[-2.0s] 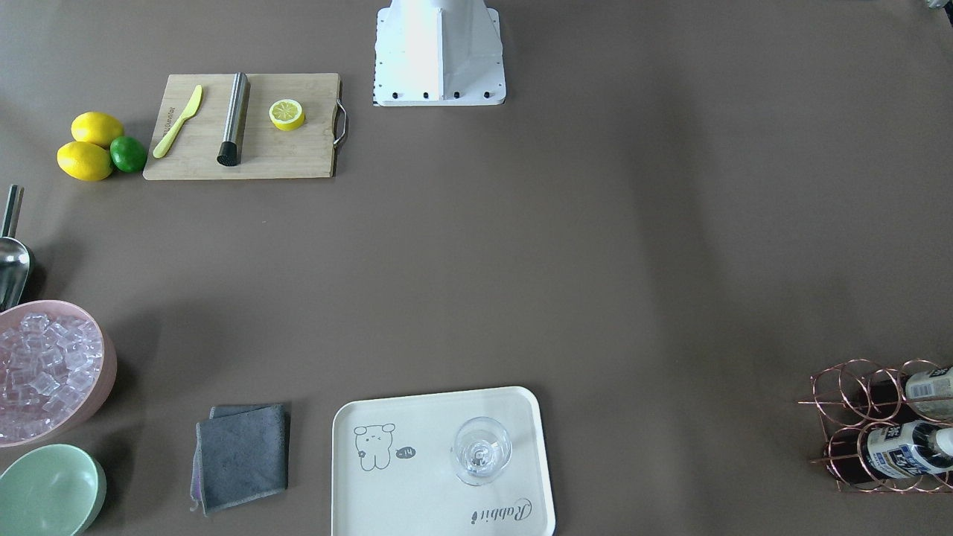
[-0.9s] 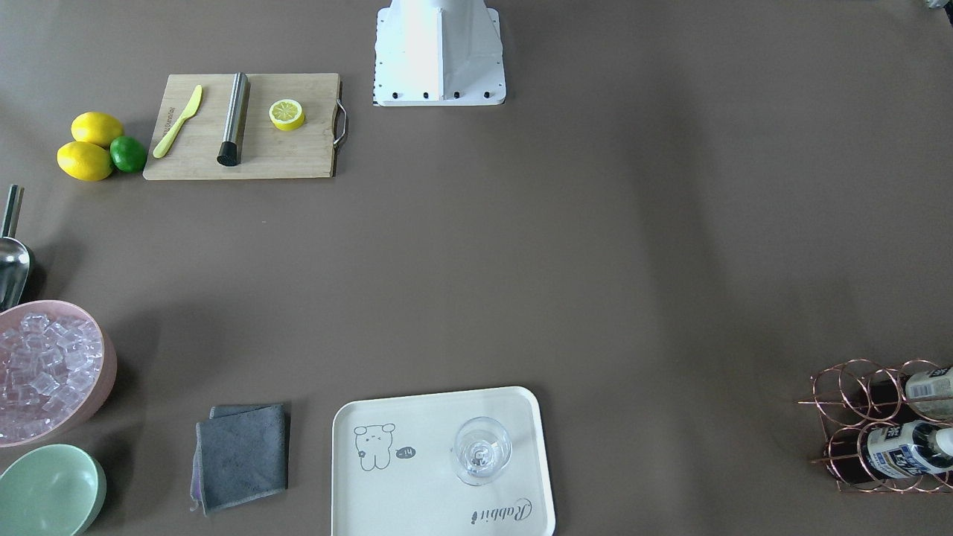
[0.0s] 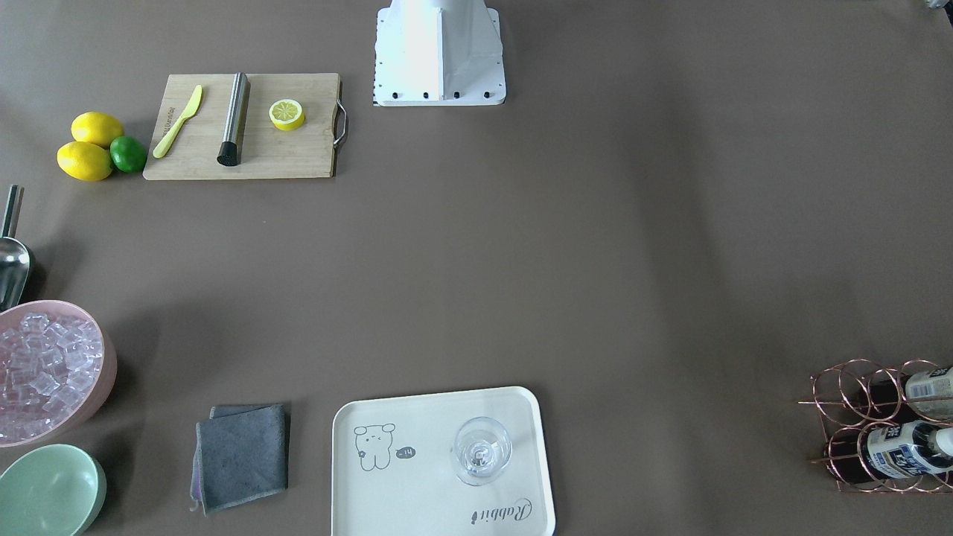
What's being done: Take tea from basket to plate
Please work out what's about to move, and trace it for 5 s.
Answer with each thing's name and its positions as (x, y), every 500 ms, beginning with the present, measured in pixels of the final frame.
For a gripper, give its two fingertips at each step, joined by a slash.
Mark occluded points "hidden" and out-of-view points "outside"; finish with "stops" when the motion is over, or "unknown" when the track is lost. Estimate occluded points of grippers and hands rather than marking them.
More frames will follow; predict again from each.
robot's right gripper: outside outside outside outside outside outside outside (95, 183)/(39, 236) (207, 176)/(171, 235) (230, 156)/(201, 220) (250, 126)/(227, 190)

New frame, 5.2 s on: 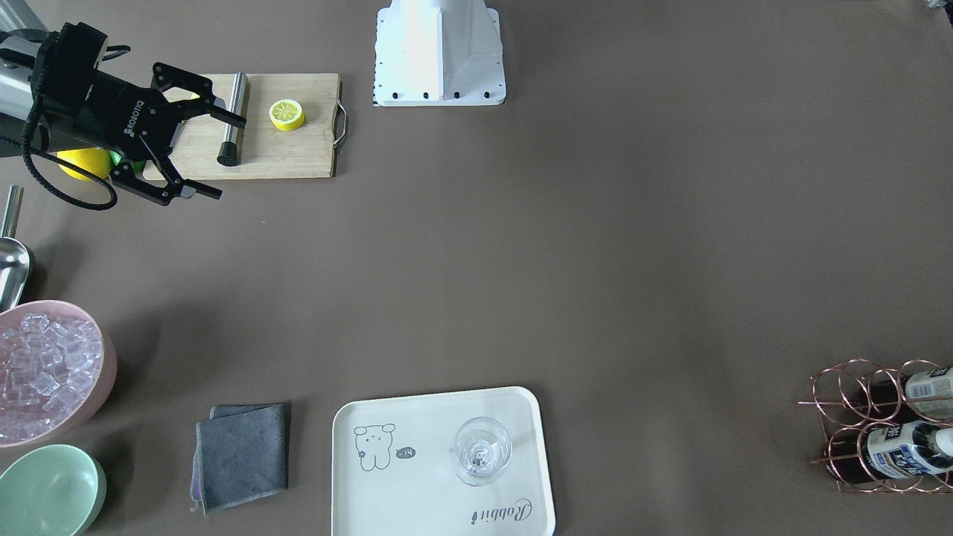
copper wire basket: (902, 426) (905, 423) (899, 414) (828, 354) (757, 294) (683, 239) (595, 218) (507, 197) (436, 181) stops
tea bottle with white cap: (892, 451) (895, 450) (889, 443) (807, 382) (726, 322) (643, 267) (551, 243) (459, 219) (384, 201) (385, 207) (386, 210)
tea bottle with white cap: (914, 393) (917, 391) (911, 383) (839, 321) (768, 258) (693, 203) (601, 183) (509, 164) (435, 150) stops
tea bottle with white cap: hidden hidden hidden hidden hidden (764, 267) (669, 241) (573, 216) (496, 196) stops
robot's left gripper: outside outside outside outside (866, 195)/(880, 208) (711, 131)/(720, 144) (564, 129)/(571, 141) (461, 115)/(464, 127) (434, 107)/(437, 119) stops
robot's right gripper: (262, 117)/(241, 181) (276, 110)/(259, 173) (289, 116)/(274, 178) (294, 129)/(279, 190) (295, 131)/(281, 191) (288, 133)/(274, 192) (290, 132)/(277, 191) (290, 132)/(277, 190) (292, 132)/(279, 190) (298, 127)/(286, 185) (301, 125)/(289, 184)

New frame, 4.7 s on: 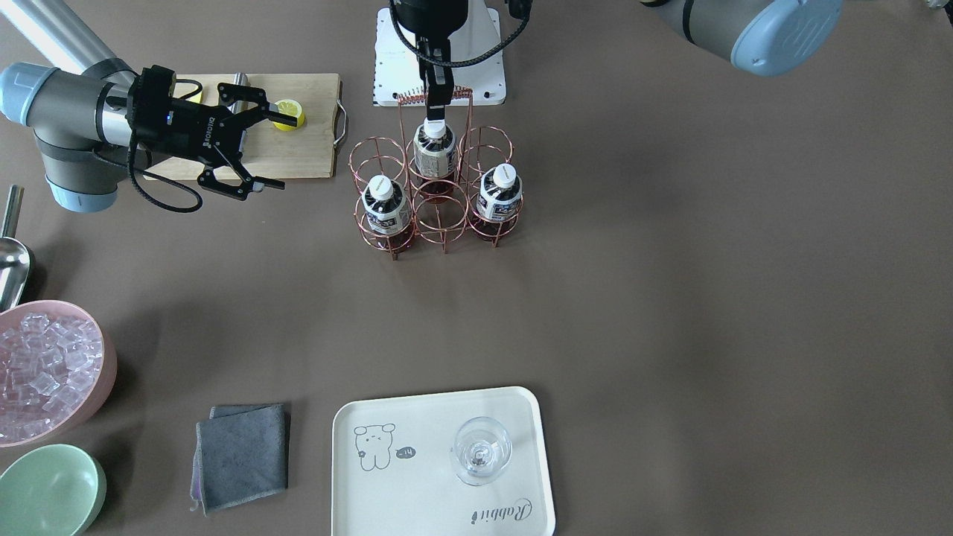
tea bottle with white cap: (386, 210) (386, 210) (386, 210) (386, 210) (386, 210) (386, 210) (386, 210) (385, 210) (383, 205) (376, 179) (368, 154)
tea bottle with white cap: (497, 199) (497, 199) (497, 199) (497, 199) (497, 199) (497, 199) (497, 199) (497, 199) (494, 199) (486, 206) (478, 213)
robot's right gripper: (299, 126)/(287, 184) (301, 125)/(289, 183) (301, 125)/(289, 183) (313, 120)/(301, 179) (344, 137)/(329, 194) (377, 159)/(360, 211) (400, 162)/(384, 212) (410, 178)/(399, 210) (405, 185)/(398, 205) (420, 133)/(413, 153) (410, 108)/(401, 129)

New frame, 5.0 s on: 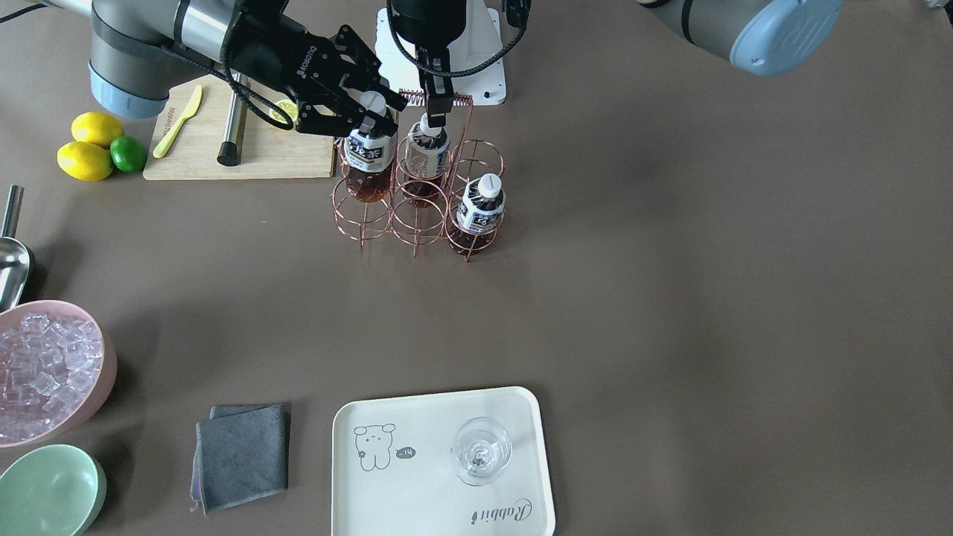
copper wire basket: (420, 191) (420, 192) (431, 205) (458, 234) (542, 255) (673, 272) (760, 321) (846, 370) (875, 392) (882, 405) (880, 411)
tea bottle with white cap: (369, 153) (334, 176) (316, 226) (324, 316) (344, 385) (370, 425) (367, 427) stops
tea bottle with white cap: (424, 159) (423, 161) (434, 174) (465, 203) (551, 220) (683, 232) (774, 286) (866, 340) (893, 362) (896, 374) (894, 376)
tea bottle with white cap: (478, 213) (479, 214) (495, 225) (535, 254) (629, 271) (765, 286) (839, 347) (912, 408) (930, 432) (927, 443) (925, 447)
robot's left gripper: (437, 118)/(440, 129) (438, 118)/(440, 130) (458, 129)/(462, 141) (534, 144)/(540, 158) (700, 159)/(711, 174) (855, 176)/(867, 192) outside outside outside outside outside
robot's right gripper: (411, 107)/(403, 128) (368, 125)/(357, 147) (352, 190)/(335, 215) (369, 331)/(347, 358) (378, 406)/(355, 430) (386, 418)/(365, 439) (379, 421)/(358, 442) (379, 421)/(358, 442) (400, 403)/(355, 445) (398, 389)/(337, 447) (362, 343)/(307, 407)

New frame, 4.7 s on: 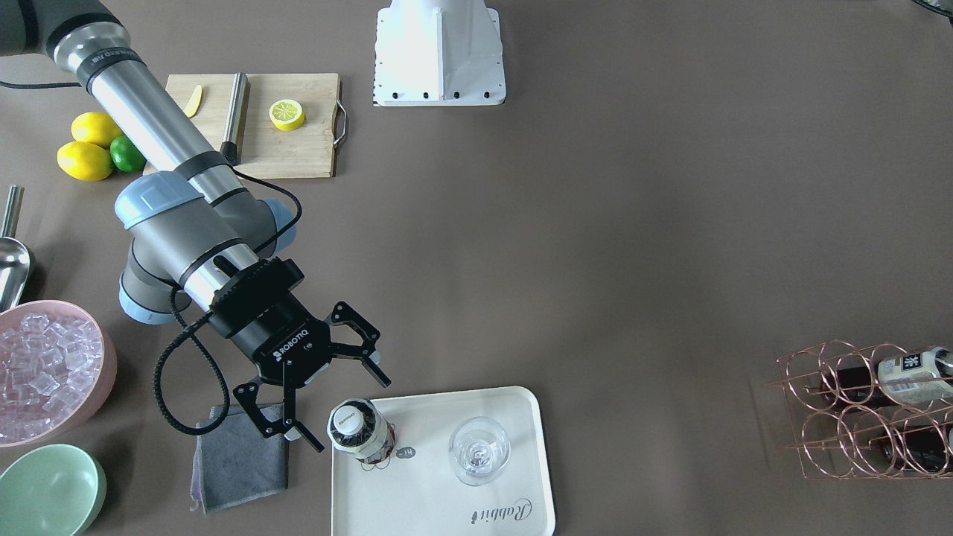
copper wire basket: (884, 411) (877, 410) (870, 410) stops
tea bottle with white cap: (898, 378) (890, 375) (883, 371) (876, 368) stops
robot's right gripper: (382, 381)/(322, 444) (339, 318)/(289, 379) (255, 266)/(200, 317) (184, 272)/(126, 311) (93, 263)/(26, 301) (33, 245)/outside outside outside outside stops

